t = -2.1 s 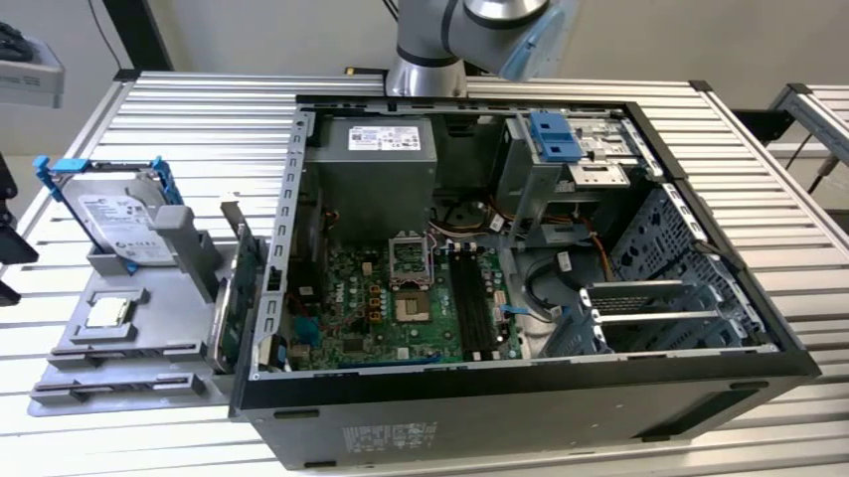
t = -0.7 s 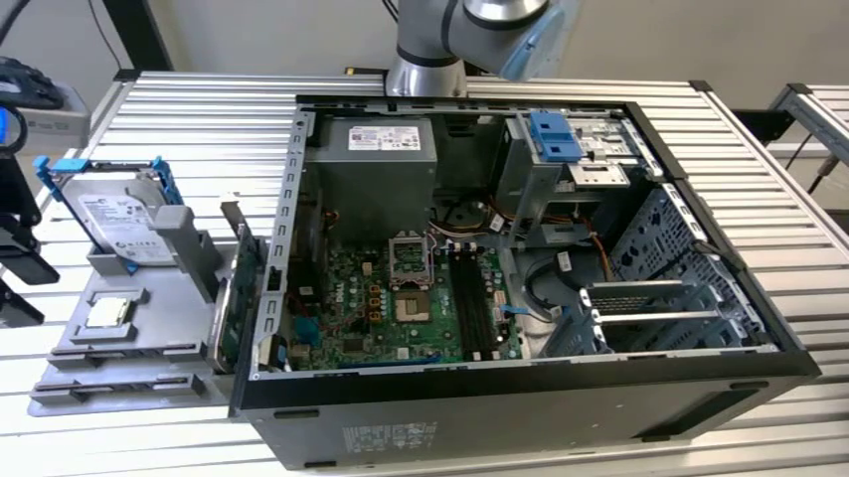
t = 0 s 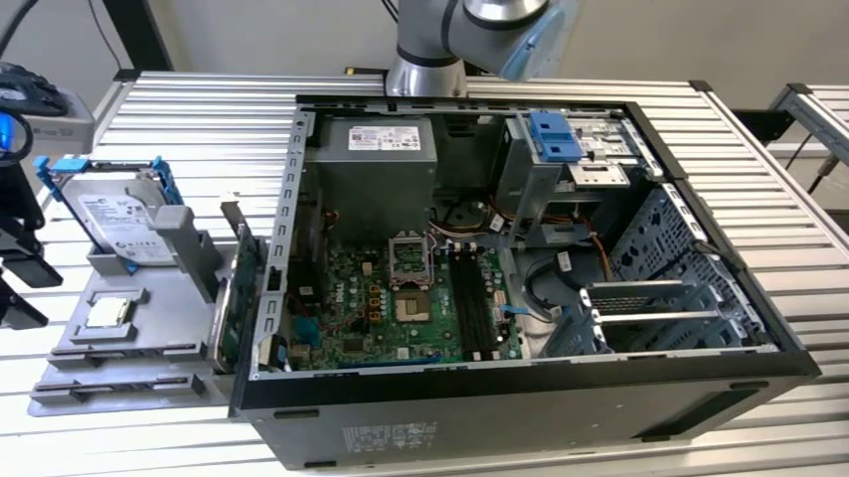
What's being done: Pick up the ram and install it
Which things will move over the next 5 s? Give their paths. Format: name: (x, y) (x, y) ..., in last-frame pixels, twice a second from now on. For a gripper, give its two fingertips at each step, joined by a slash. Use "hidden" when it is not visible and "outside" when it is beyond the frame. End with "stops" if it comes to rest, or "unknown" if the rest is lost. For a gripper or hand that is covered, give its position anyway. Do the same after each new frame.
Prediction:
gripper: (41, 262)/(2, 368) (48, 269)/(11, 373) (54, 275)/(19, 377) (60, 281)/(27, 382) (66, 287)/(34, 386) (70, 294)/(39, 392) (73, 302)/(43, 400) (76, 310)/(48, 408) (78, 318)/(51, 415) (81, 325)/(55, 422) (86, 331)/(61, 426)

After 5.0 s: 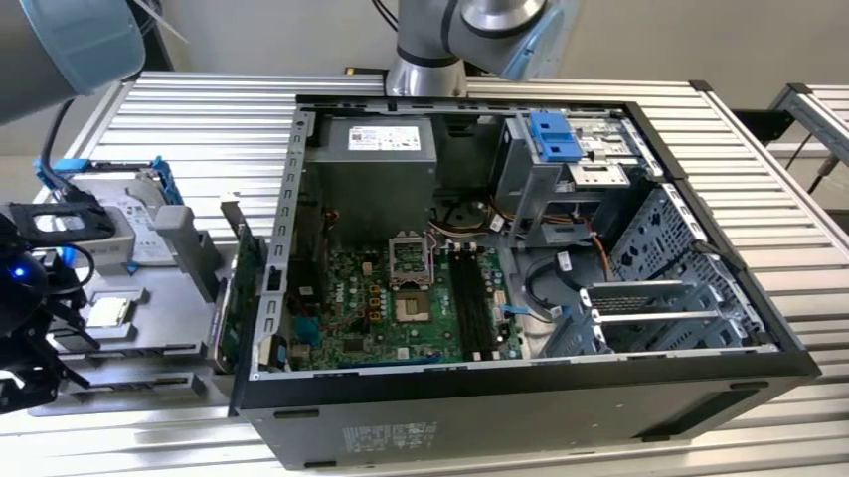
gripper: (86, 331)/(61, 426) (91, 336)/(67, 430) (94, 340)/(71, 434) (97, 346)/(74, 439) (101, 351)/(80, 442) (106, 354)/(85, 444) (106, 354)/(85, 444) (103, 400)/(103, 400) stops

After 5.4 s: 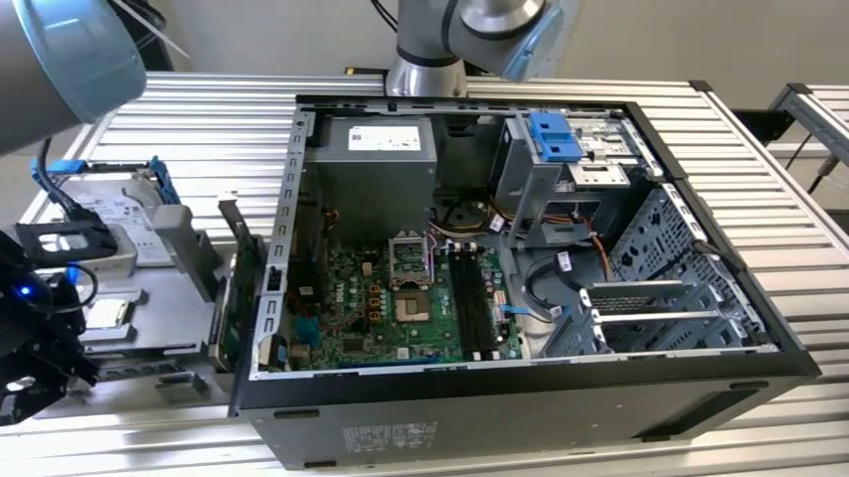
RAM stick: (102, 374) (99, 370) (96, 367) (94, 365) (92, 363) (90, 361) (85, 357) (78, 352) (70, 344) (62, 336) (53, 327)
gripper: (88, 391)/(88, 391) (76, 385)/(76, 385) (76, 385)/(76, 385) (76, 385)/(76, 385) (74, 384)/(74, 384) (69, 381)/(69, 381) (62, 376)/(62, 376) (52, 370)/(52, 370) (42, 365)/(42, 365) (27, 357)/(27, 357) (13, 349)/(13, 349)

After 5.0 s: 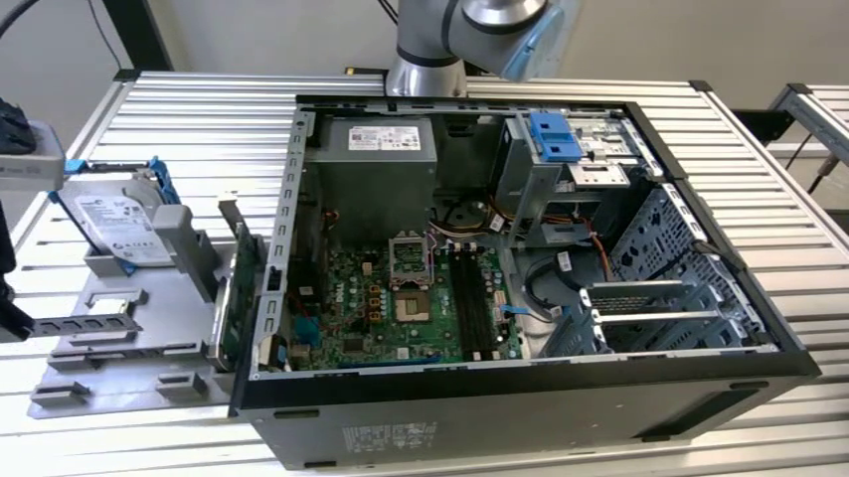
RAM stick: (53, 327) (38, 316) (25, 306) (18, 300) (10, 291) (4, 277) (2, 264) (1, 257) stops
gripper: (13, 349)/(13, 349) outside outside outside outside outside outside outside stops

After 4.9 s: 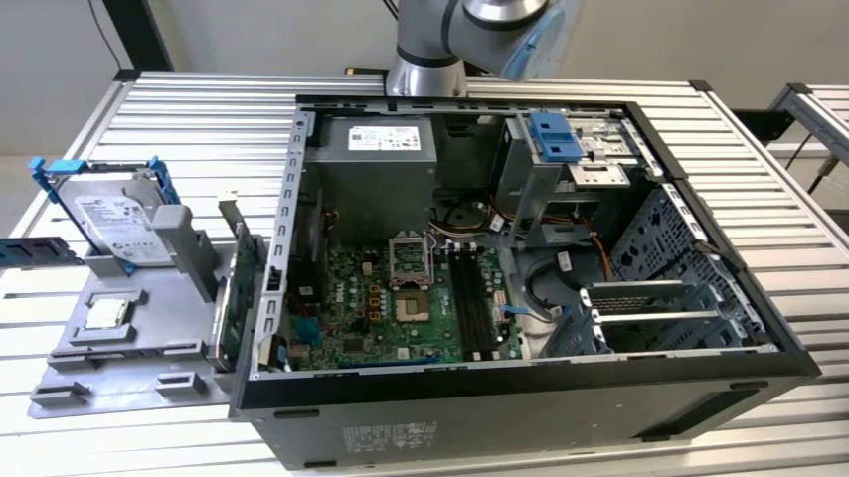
RAM stick: (0, 253) (3, 253) (10, 253) (36, 252) (66, 252) (96, 251) (124, 250) (159, 248) (192, 248) (224, 246) (259, 245)
gripper: outside outside outside outside (7, 279)/(7, 279) (43, 277)/(43, 277) (78, 275)/(78, 275) (115, 273)/(115, 273) (154, 271)/(154, 271) (193, 269)/(193, 269) (231, 267)/(231, 267)

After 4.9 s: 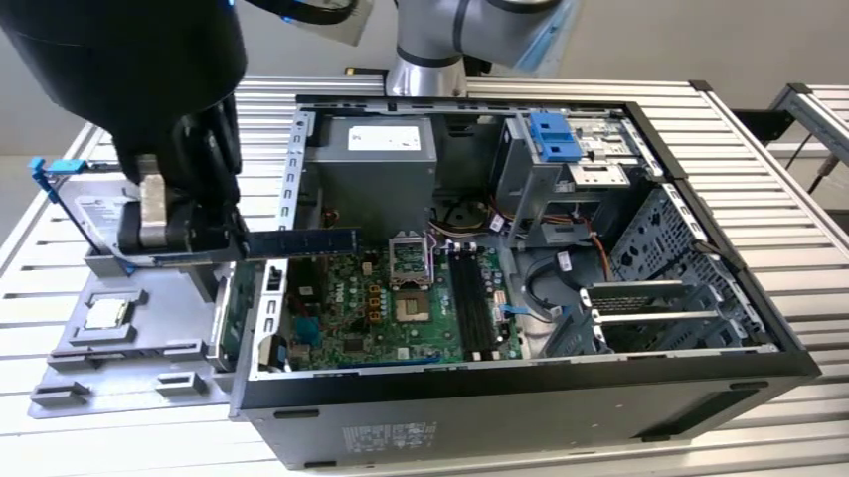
RAM stick: (251, 245) (288, 244) (322, 242) (359, 241) (394, 240) (428, 239) (462, 238) (488, 238) (506, 236) (510, 233) (515, 230)
gripper: (224, 268)/(224, 268) (262, 266)/(262, 266) (298, 264)/(298, 264) (335, 262)/(335, 262) (370, 260)/(370, 260) (405, 258)/(405, 258) (439, 257)/(439, 257) (468, 255)/(468, 255) (485, 254)/(485, 254) stops

